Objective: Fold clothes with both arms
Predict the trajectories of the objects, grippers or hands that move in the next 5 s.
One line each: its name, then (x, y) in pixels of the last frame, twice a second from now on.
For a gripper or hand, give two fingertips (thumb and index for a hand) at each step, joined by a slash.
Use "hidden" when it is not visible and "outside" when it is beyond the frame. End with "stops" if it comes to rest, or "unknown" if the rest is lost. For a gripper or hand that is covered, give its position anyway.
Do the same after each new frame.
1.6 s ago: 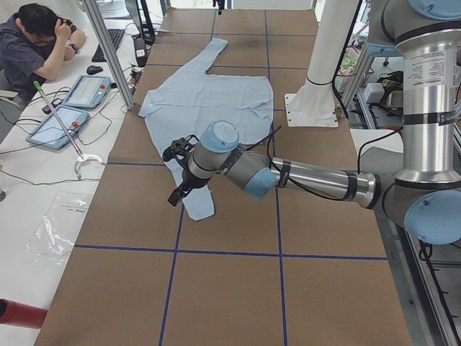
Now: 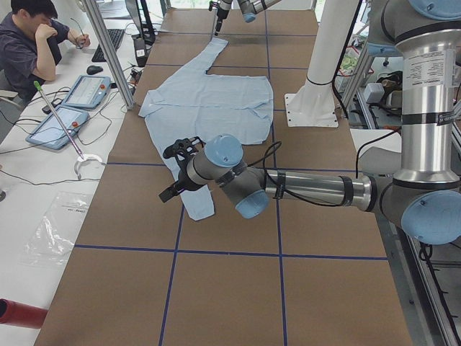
hand on the left: (52, 30)/(55, 32) (52, 29)/(56, 30) (53, 28)/(57, 28) (53, 26)/(58, 26) (52, 25)/(57, 25) (51, 24)/(56, 24) (49, 23)/(53, 22) (45, 23)/(47, 20) (43, 22)/(44, 19) (41, 19)/(40, 16) (34, 8)/(30, 6)
hand on the right: (78, 41)/(81, 46) (77, 42)/(81, 47) (77, 44)/(80, 48) (76, 45)/(80, 48) (77, 45)/(80, 49) (77, 45)/(81, 49) (71, 40)/(73, 41) (59, 30)/(61, 26) (51, 22)/(49, 15) (50, 21)/(47, 15) (58, 44)/(56, 44)
robot's left gripper: (164, 198)/(185, 185) (165, 198)/(186, 185) (165, 198)/(186, 185) (165, 199)/(186, 186) (165, 200)/(186, 186) (165, 201)/(186, 187) (165, 203)/(186, 189) (164, 205)/(185, 191) (164, 205)/(185, 191) (160, 208)/(181, 194) (167, 204)/(180, 184)
robot's right gripper: (216, 36)/(216, 31) (218, 42)/(218, 36) (218, 43)/(218, 39) (217, 41)/(217, 41) (208, 34)/(208, 34) (188, 43)/(188, 43) (181, 65)/(181, 65) (186, 88)/(186, 88) (191, 103)/(191, 102) (191, 106)/(192, 97) (178, 76)/(181, 67)

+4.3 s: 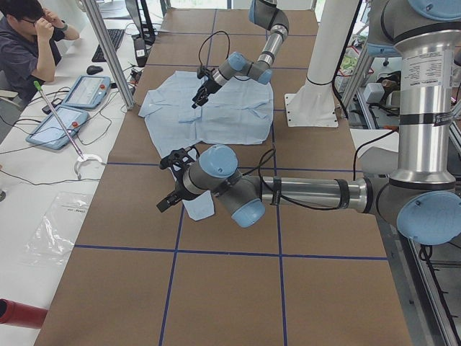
hand on the left: (43, 22)/(43, 19) (37, 13)/(35, 11) (30, 2)/(25, 0) (33, 10)/(31, 5) (36, 17)/(37, 11) (40, 22)/(44, 21) (45, 27)/(52, 30) (45, 30)/(55, 35) (40, 29)/(49, 32) (36, 24)/(40, 22) (36, 22)/(38, 18)
hand on the right: (48, 18)/(44, 10) (54, 34)/(52, 31) (63, 56)/(61, 61) stops
robot's left gripper: (162, 207)/(183, 193) (160, 206)/(178, 189) (177, 204)/(183, 183) (191, 200)/(191, 180) (204, 210)/(204, 191) (211, 217)/(211, 199) (212, 216)/(213, 202) (212, 209)/(212, 209) (205, 190)/(205, 189) (188, 141)/(188, 140) (183, 99)/(183, 99)
robot's right gripper: (193, 108)/(193, 102) (183, 94)/(186, 85) (177, 50)/(179, 43) (184, 32)/(186, 26) (186, 32)/(188, 25) stops

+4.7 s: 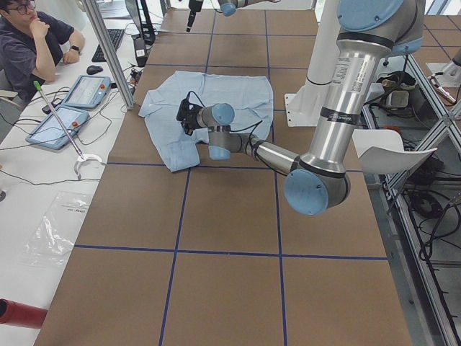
hand on the left: (35, 22)/(37, 18) (36, 23)/(39, 18) (38, 24)/(43, 21) (42, 26)/(49, 27) (44, 27)/(52, 31) (45, 27)/(53, 32) (43, 27)/(50, 28) (42, 26)/(47, 23) stops
robot's left gripper: (183, 122)/(183, 122) (186, 90)/(186, 90) (195, 80)/(195, 79) (203, 78)/(203, 78) (209, 82)/(210, 78) (213, 97)/(217, 84) (220, 110)/(226, 97) (238, 131)/(242, 116) (260, 143)/(261, 130) (265, 143)/(265, 136) (263, 140)/(263, 139)
robot's right gripper: (188, 33)/(190, 26) (189, 34)/(190, 27) (189, 35)/(190, 28) (189, 36)/(191, 30) (190, 38)/(192, 31) (193, 48)/(195, 41) (217, 61)/(220, 56) (249, 70)/(251, 64) (253, 72)/(255, 65) stops

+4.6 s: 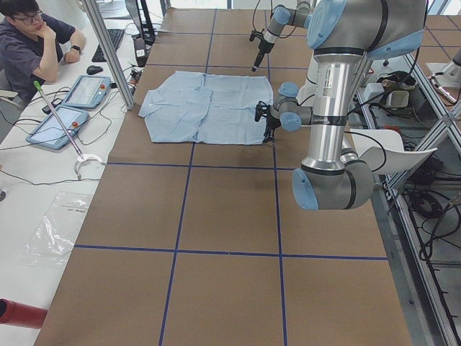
robot's right gripper: (253, 72)/(255, 65) (253, 72)/(255, 65) (253, 72)/(255, 66) (253, 72)/(255, 66) (253, 72)/(255, 66) (253, 72)/(255, 66) (258, 72)/(259, 66) (263, 76)/(264, 71) (263, 81)/(264, 76) stops

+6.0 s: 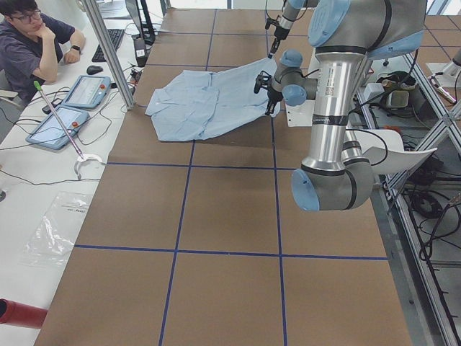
light blue long-sleeved shirt: (212, 102) (228, 99) (224, 101) (215, 103) (210, 106) stops
hand on the left: (40, 27)/(45, 25) (38, 29)/(43, 26) (33, 28)/(40, 23) (29, 26)/(37, 19) stops
robot's left gripper: (267, 114)/(267, 114) (283, 97)/(283, 97) (246, 93)/(246, 92) (207, 100)/(207, 100) (187, 112)/(187, 112) (177, 127)/(178, 127) (177, 132)/(177, 132) (178, 131)/(179, 128) (191, 133)/(199, 121) (208, 144)/(214, 130) (221, 143)/(225, 130)
robot's right gripper: (269, 59)/(269, 59) (283, 48)/(283, 48) (267, 47)/(267, 47) (234, 46)/(234, 46) (209, 50)/(209, 50) (199, 62)/(199, 62) (200, 65)/(200, 65) (201, 68)/(203, 66) (203, 67)/(207, 59) stops

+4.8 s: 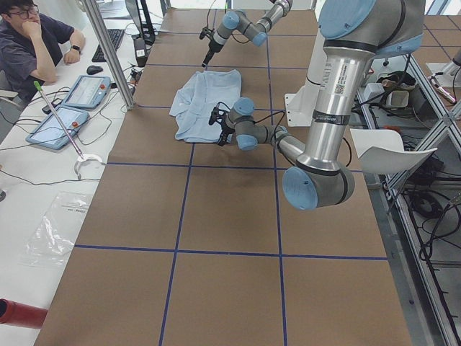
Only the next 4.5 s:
light blue long-sleeved shirt: (208, 108) (208, 108) (207, 109) (201, 113) (195, 117) (186, 123) (177, 129) stops
robot's left gripper: (218, 143)/(223, 130) (225, 142)/(228, 132) (227, 138)/(228, 137) (208, 141)/(208, 140) (166, 142)/(166, 141) (136, 140)/(136, 140) (137, 146)/(144, 137) (143, 148)/(153, 135) (146, 149)/(155, 136) (146, 150)/(156, 137)
robot's right gripper: (203, 67)/(208, 59) (203, 67)/(208, 59) (203, 68)/(208, 60) (203, 68)/(208, 60) (203, 69)/(208, 62) (204, 72)/(208, 65) (200, 80)/(205, 73) (187, 93)/(196, 88) (183, 101)/(190, 96) (181, 103)/(188, 98)

